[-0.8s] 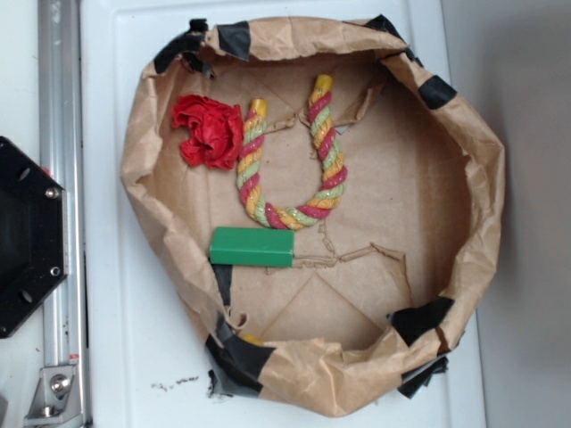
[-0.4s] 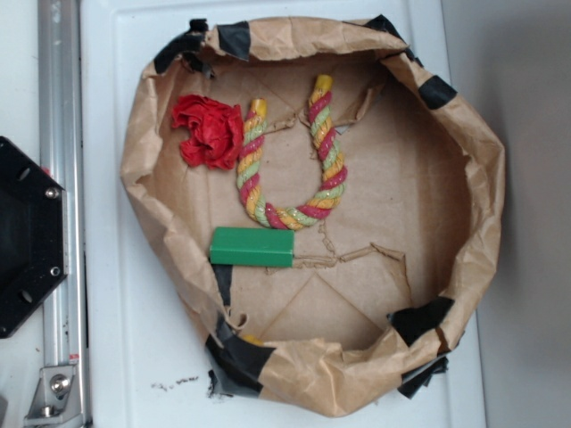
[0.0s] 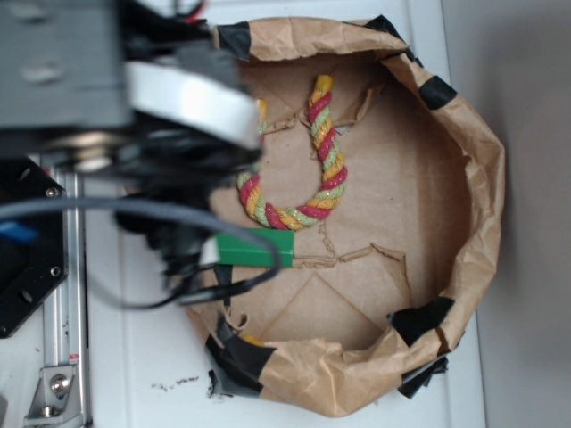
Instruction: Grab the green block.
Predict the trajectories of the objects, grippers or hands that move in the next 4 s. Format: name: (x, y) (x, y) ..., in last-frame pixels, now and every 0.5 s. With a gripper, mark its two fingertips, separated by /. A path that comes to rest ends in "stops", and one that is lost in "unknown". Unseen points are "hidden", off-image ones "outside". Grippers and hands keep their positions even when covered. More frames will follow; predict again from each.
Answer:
green block: (252, 247) (252, 245) (253, 243) (253, 242) (249, 240) (246, 229) (247, 215) (244, 206) (237, 202)
multicolored twisted rope: (291, 159) (297, 156) (303, 153) (310, 152) (315, 151) (323, 151) (334, 153) (345, 155) (355, 159)
red crumpled paper: (208, 131) (208, 135) (208, 139) (207, 141) (206, 138) (205, 137) (206, 141) stops
black robot gripper: (170, 147)/(232, 160) (225, 150)/(283, 156) (280, 152)/(335, 152) (311, 157)/(363, 158) (292, 165)/(341, 176) (261, 174)/(309, 190) (256, 182)/(304, 197) (260, 178)/(307, 191) (269, 165)/(317, 175)

